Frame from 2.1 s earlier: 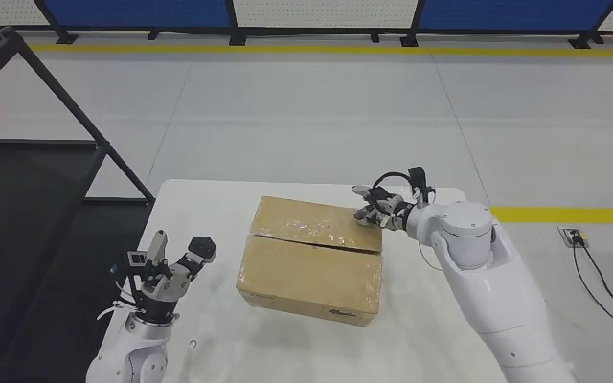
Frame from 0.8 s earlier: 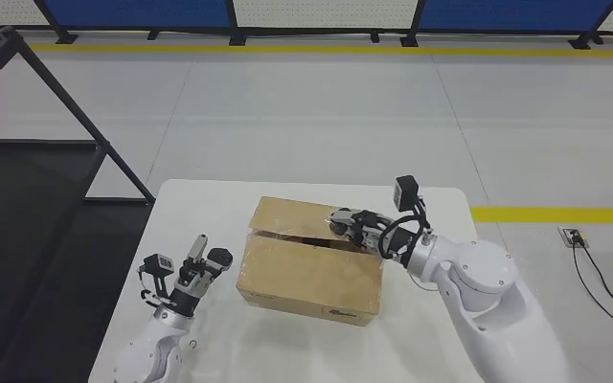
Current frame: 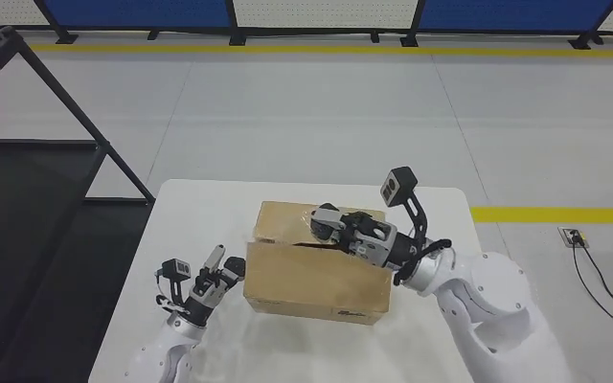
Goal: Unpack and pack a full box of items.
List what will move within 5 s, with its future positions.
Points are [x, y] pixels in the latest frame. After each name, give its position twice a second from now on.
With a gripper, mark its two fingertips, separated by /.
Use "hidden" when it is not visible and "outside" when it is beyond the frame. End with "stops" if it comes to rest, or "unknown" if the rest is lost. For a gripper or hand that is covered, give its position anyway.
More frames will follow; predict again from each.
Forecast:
brown cardboard box: [319, 263] [319, 263] [322, 266] [327, 272] [329, 273] [328, 272] [326, 268] [324, 263] [324, 259] stops
clear tape strip: [290, 233] [278, 236] [269, 248] [266, 264] [264, 264] [259, 257] [257, 254] [252, 250] [245, 246] [238, 242] [234, 242]
robot's left gripper: [242, 259]/[219, 245] [234, 257]/[205, 245] [235, 255]/[204, 243] [229, 256]/[194, 247] [240, 281]/[199, 285] [251, 310]/[224, 319] [280, 316]/[280, 316] [271, 321]/[271, 321] [289, 297]/[288, 297] [288, 277]/[288, 277] [289, 271]/[289, 271]
robot's right gripper: [313, 209]/[313, 210] [284, 213]/[284, 214] [287, 214]/[287, 214] [267, 217]/[267, 218] [253, 210]/[253, 210] [244, 203]/[244, 203] [252, 205]/[252, 206] [251, 202]/[251, 202] [242, 211]/[242, 211] [240, 216]/[240, 217] [243, 217]/[243, 217]

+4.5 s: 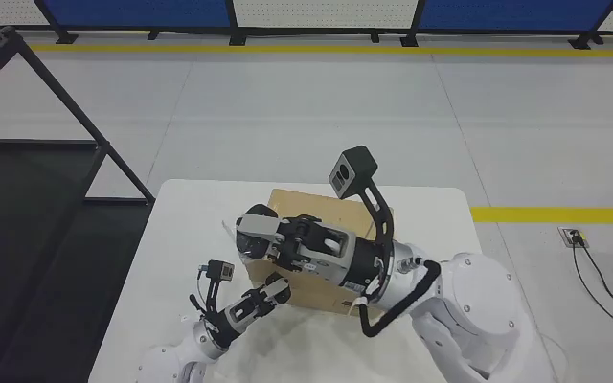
clear tape strip: [238, 242] [234, 242] [230, 241] [235, 217] [253, 194] [263, 184] [267, 179] [277, 177] [290, 176] [302, 175] [306, 174]
robot's left gripper: [288, 277]/[288, 277] [289, 271]/[289, 271] [286, 246]/[285, 246] [279, 240]/[279, 240] [234, 223]/[234, 222] [168, 224]/[167, 224] [188, 229]/[171, 229] [209, 229]/[152, 228] [253, 230]/[203, 227] [259, 230]/[212, 229] [294, 233]/[258, 229]
robot's right gripper: [240, 216]/[240, 217] [243, 217]/[243, 217] [241, 225]/[241, 225] [257, 196]/[257, 196] [279, 139]/[279, 139] [283, 138]/[283, 138] [295, 118]/[294, 118] [315, 122]/[314, 122] [333, 128]/[332, 129] [341, 131]/[340, 131] [341, 128]/[340, 128]

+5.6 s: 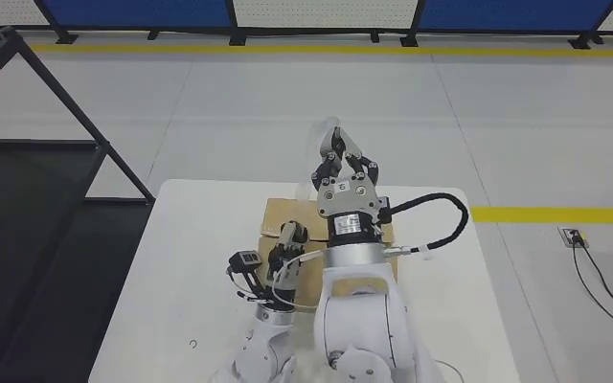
clear tape strip: [306, 173] [309, 174] [317, 192] [314, 195] [316, 215] [319, 232] [317, 235] stops
robot's left gripper: [296, 219]/[288, 218] [263, 211]/[263, 211] [255, 213]/[255, 213] [249, 210]/[249, 210] [251, 215]/[251, 215] [254, 221]/[254, 221] [255, 221]/[255, 221] [254, 222]/[254, 221] [257, 223]/[257, 222] [254, 221]/[254, 221] [256, 227]/[256, 226]
robot's right gripper: [343, 126]/[342, 126] [368, 131]/[367, 132] [389, 171]/[388, 171] [389, 173]/[388, 173] [390, 213]/[390, 213] [387, 229]/[387, 229] [384, 236]/[384, 236] [384, 235]/[384, 236] [375, 242]/[375, 242] [376, 233]/[376, 233] [380, 236]/[380, 236]

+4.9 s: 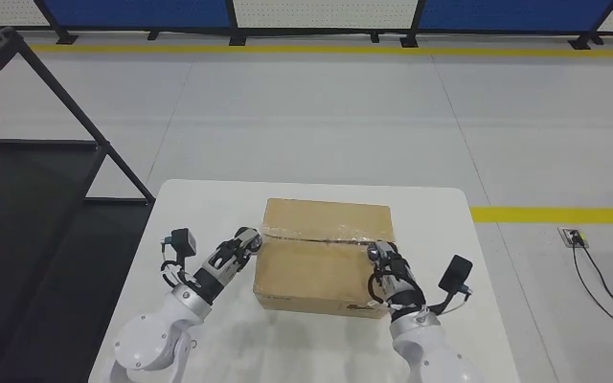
robot's left gripper: [256, 227]/[255, 226] [257, 230]/[257, 230] [255, 230]/[255, 230] [255, 233]/[255, 232] [252, 228]/[252, 227] [251, 229]/[251, 229] [249, 228]/[248, 228] [248, 243]/[237, 215] [241, 248]/[227, 212] [230, 245]/[214, 211] [217, 243]/[191, 214]
robot's right gripper: [380, 237]/[380, 237] [379, 237]/[379, 238] [378, 238]/[378, 238] [377, 242]/[377, 242] [380, 236]/[379, 237] [378, 238]/[377, 239] [373, 241]/[373, 241] [370, 234]/[369, 235] stops

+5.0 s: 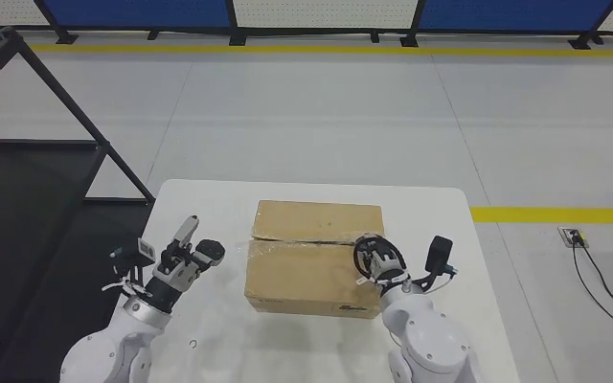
robot's left gripper: [217, 243]/[191, 214] [268, 242]/[251, 214] [269, 234]/[254, 203] [264, 232]/[252, 202] [262, 233]/[249, 204] [260, 233]/[247, 205] [258, 231]/[242, 203] [252, 226]/[227, 208] [242, 225]/[209, 211] [246, 227]/[214, 212] [263, 233]/[238, 215]
robot's right gripper: [367, 230]/[367, 231] [365, 229]/[365, 229] [363, 232]/[363, 233] [366, 231]/[366, 231] [364, 227]/[364, 228] [368, 218]/[370, 239] [396, 203]/[387, 234] [378, 204]/[366, 245] [310, 210]/[316, 229] [318, 222]/[318, 222] [322, 220]/[322, 221]

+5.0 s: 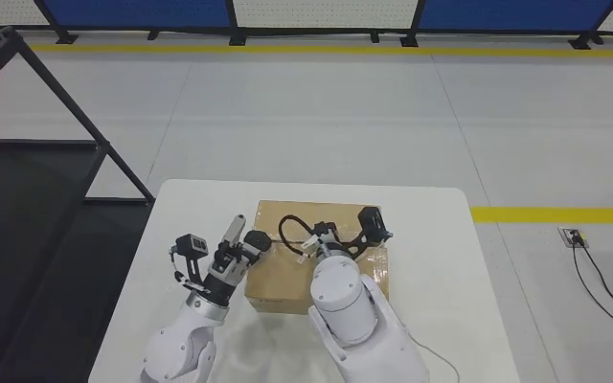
robot's left gripper: [263, 233]/[238, 215] [266, 232]/[243, 208] [264, 234]/[241, 209] [260, 233]/[235, 209] [257, 231]/[231, 208] [265, 231]/[239, 207] [264, 229]/[238, 205] [261, 229]/[235, 204] [250, 222]/[218, 201] [216, 220]/[170, 209] [198, 227]/[142, 225]
robot's right gripper: [322, 220]/[322, 221] [309, 223]/[310, 224] [298, 211]/[299, 211] [292, 226]/[293, 226] [291, 227]/[291, 227] [302, 225]/[302, 225] [333, 227]/[333, 228] [358, 224]/[358, 224] [350, 225]/[350, 226] [314, 236]/[314, 237] [281, 239]/[282, 239]

